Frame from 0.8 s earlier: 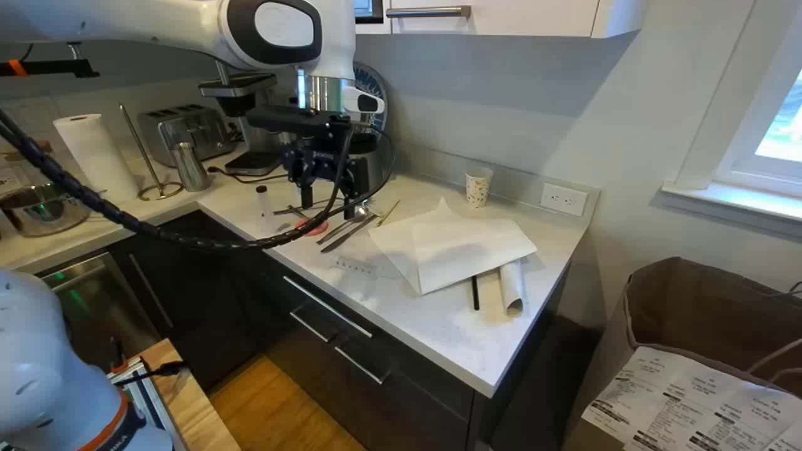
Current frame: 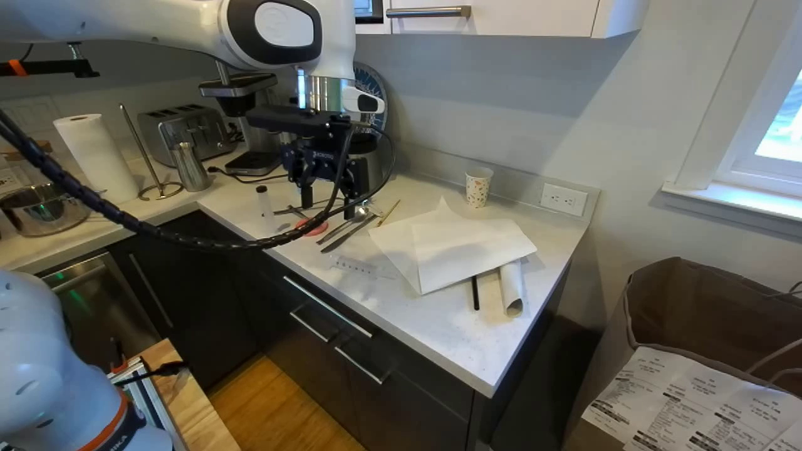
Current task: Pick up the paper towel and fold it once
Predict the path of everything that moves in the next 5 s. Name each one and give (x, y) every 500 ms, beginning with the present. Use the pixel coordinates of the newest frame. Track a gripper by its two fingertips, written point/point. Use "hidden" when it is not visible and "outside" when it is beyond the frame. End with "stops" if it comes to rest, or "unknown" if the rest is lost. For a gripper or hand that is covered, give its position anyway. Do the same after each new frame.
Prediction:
white paper towel sheet: (451, 247) (451, 247) (451, 247) (451, 247) (451, 247) (452, 247) (453, 246) (457, 242) (460, 231) (452, 201) (429, 180)
gripper: (350, 219)/(310, 209) (351, 215)/(315, 205) (375, 223)/(352, 209) (399, 235)/(380, 219) (418, 247)/(399, 231) (425, 261)/(407, 245) (427, 258)/(415, 248) (424, 249)/(423, 248) (427, 220)/(427, 220) (422, 185)/(421, 185) (399, 168)/(399, 168)

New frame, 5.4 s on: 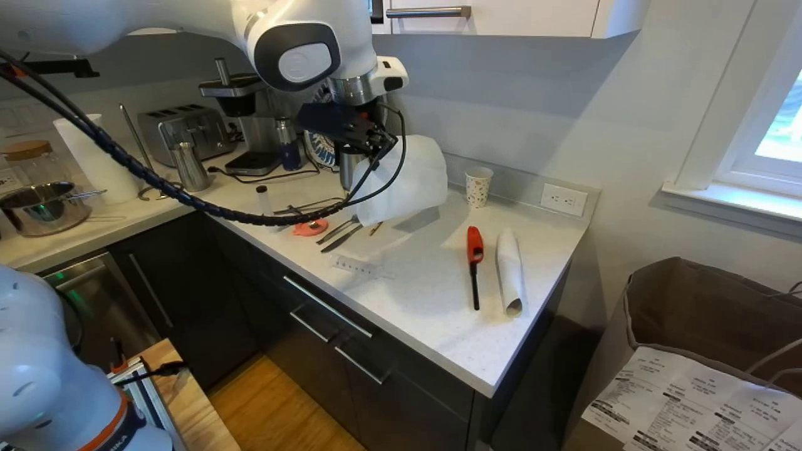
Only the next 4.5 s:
white paper towel sheet: (401, 183) (392, 204) (422, 222) (432, 230) (433, 230) (434, 230) stops
gripper: (375, 169)/(374, 169) (374, 189)/(374, 189) (405, 214)/(405, 214) (411, 219)/(411, 218) (422, 230)/(422, 230) (429, 245)/(429, 245) (430, 246)/(430, 246) (430, 235)/(430, 235) (439, 232)/(431, 225) (448, 210)/(426, 197)

